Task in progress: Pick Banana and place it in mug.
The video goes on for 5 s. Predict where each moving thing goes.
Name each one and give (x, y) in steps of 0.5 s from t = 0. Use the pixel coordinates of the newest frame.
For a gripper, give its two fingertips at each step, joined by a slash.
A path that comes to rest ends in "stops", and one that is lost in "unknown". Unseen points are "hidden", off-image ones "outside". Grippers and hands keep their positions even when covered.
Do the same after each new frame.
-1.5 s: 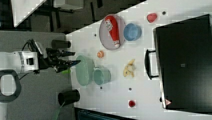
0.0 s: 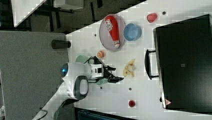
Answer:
peeled toy banana: (129, 69) (129, 69) (123, 69) (107, 69) (91, 69) (81, 73) (79, 80) (88, 78) (98, 77) (99, 76) (99, 75)
robot gripper: (116, 69)/(124, 78) (122, 67)/(131, 74) (119, 67)/(127, 72) (104, 68)/(110, 73) (89, 70)/(94, 73) (80, 75)/(84, 77) (78, 81)/(82, 83) (84, 78)/(89, 83) (91, 75)/(97, 83) (85, 72)/(91, 82) (76, 68)/(83, 81)

